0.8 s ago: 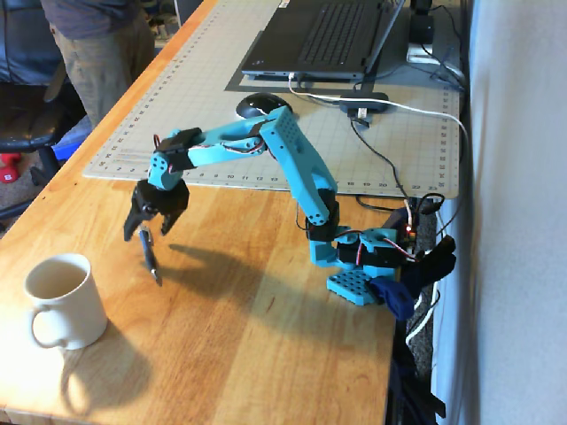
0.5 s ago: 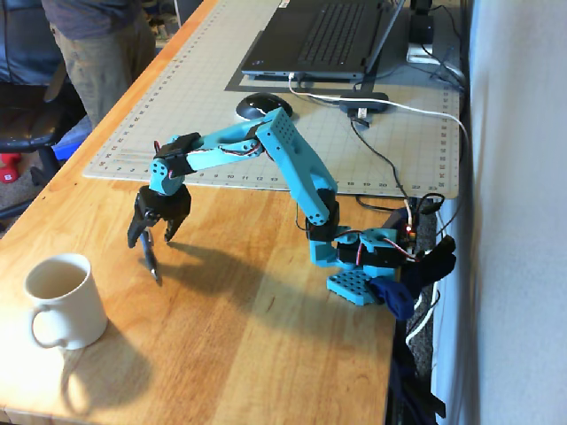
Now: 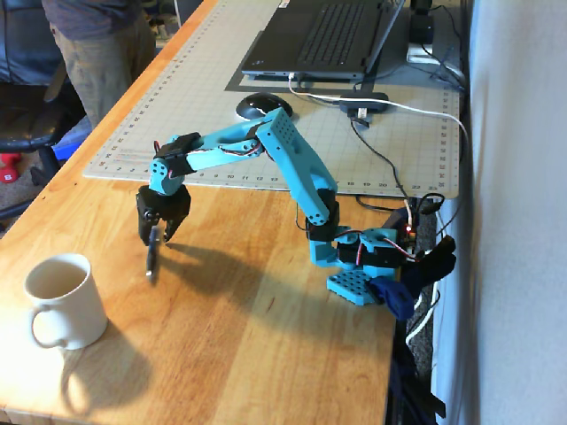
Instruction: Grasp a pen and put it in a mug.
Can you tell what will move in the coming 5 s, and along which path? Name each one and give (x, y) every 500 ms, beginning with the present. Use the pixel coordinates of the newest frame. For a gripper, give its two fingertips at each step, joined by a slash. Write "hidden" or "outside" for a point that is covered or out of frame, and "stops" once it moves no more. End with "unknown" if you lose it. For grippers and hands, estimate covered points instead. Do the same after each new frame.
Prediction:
dark blue pen: (152, 253) (167, 251) (143, 209) (114, 176) (62, 175) (44, 197) (49, 234) (54, 271) (48, 287) stops
black robot gripper: (146, 245)/(167, 241) (157, 243)/(166, 241) (134, 202)/(138, 199) (106, 171)/(106, 165) (56, 179)/(56, 169) (33, 201)/(32, 187) (28, 234)/(27, 214) (23, 267)/(22, 241) (48, 195)/(35, 179) (115, 175)/(99, 151) (174, 197)/(161, 180)

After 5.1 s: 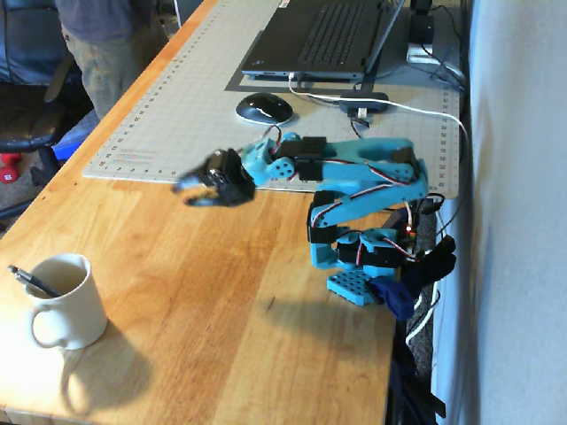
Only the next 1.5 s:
black robot gripper: (185, 203)/(173, 188) (214, 223)/(208, 215) (239, 240)/(234, 235) (261, 255)/(255, 251)

